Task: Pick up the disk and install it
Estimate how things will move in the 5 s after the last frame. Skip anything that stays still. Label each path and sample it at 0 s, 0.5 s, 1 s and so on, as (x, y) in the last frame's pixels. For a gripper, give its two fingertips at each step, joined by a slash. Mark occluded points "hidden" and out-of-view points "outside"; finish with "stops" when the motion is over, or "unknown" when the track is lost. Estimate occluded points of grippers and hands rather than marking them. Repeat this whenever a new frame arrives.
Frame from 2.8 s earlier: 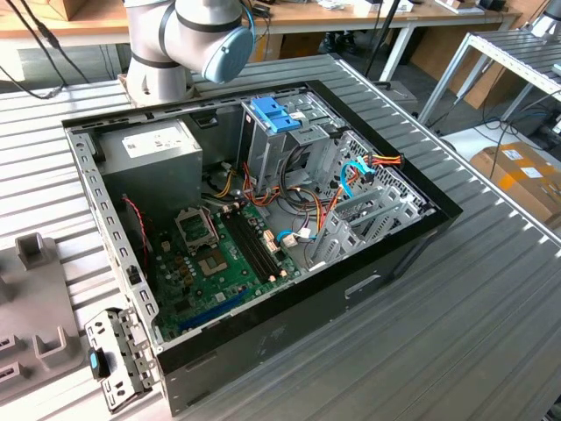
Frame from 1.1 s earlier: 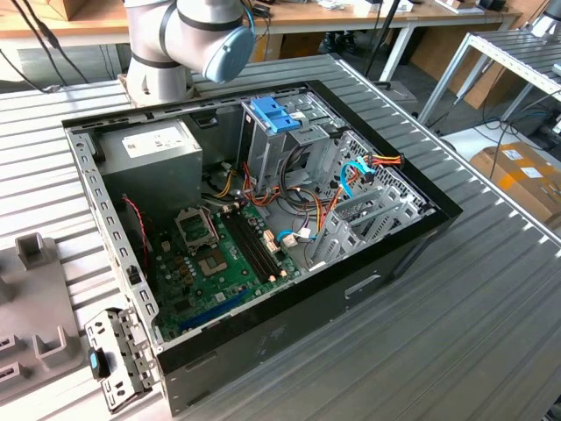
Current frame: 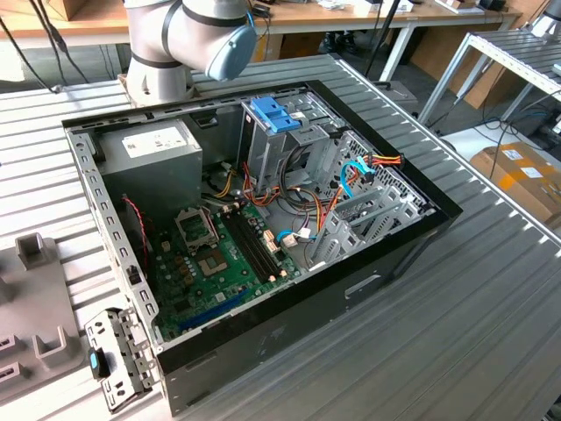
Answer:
hard disk in blue caddy: hidden (7, 111) (6, 108) (5, 104) (6, 104) (8, 101) (15, 88) (30, 80) (51, 77) (73, 74) (94, 71)
gripper: outside outside outside outside outside outside outside outside (20, 33)/(24, 47) (54, 31)/(59, 44) (87, 29)/(93, 41)

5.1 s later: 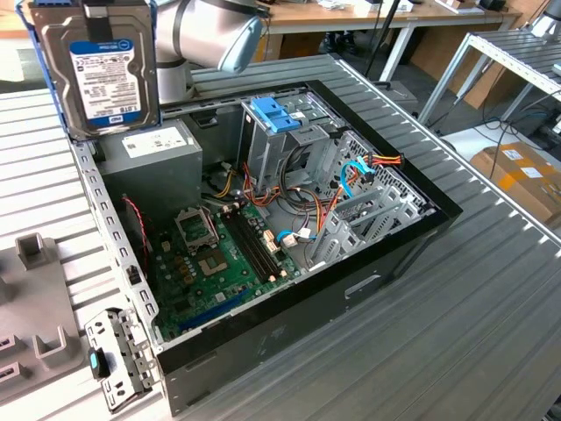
hard disk in blue caddy: (98, 70) (134, 67) (167, 64) (191, 61) (215, 59) (236, 58) (253, 56) (273, 54) (285, 53) (293, 53) (295, 54)
gripper: (92, 28)/(98, 41) (126, 26)/(134, 38) (166, 24)/(174, 35) (191, 23)/(200, 33) (214, 21)/(223, 32) (232, 20)/(241, 30) (252, 19)/(261, 29) (277, 18)/(287, 27) (293, 17)/(303, 26) stops

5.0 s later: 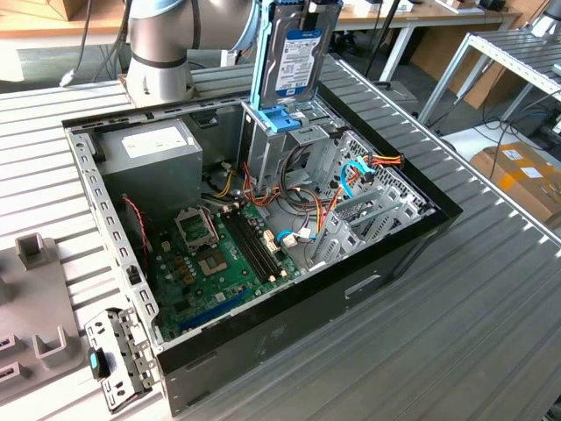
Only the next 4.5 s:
hard disk in blue caddy: (295, 54) (302, 61) (310, 68) (316, 75) (317, 76) (317, 76) (321, 77) (325, 77) (328, 77) (331, 77)
gripper: (295, 19)/(305, 28) (302, 25)/(313, 34) (312, 33)/(323, 43) (320, 40)/(331, 50) (322, 42)/(334, 52) (322, 42)/(334, 52) (324, 38)/(336, 48) (326, 35)/(337, 45) (329, 36)/(341, 46) (336, 42)/(348, 52)

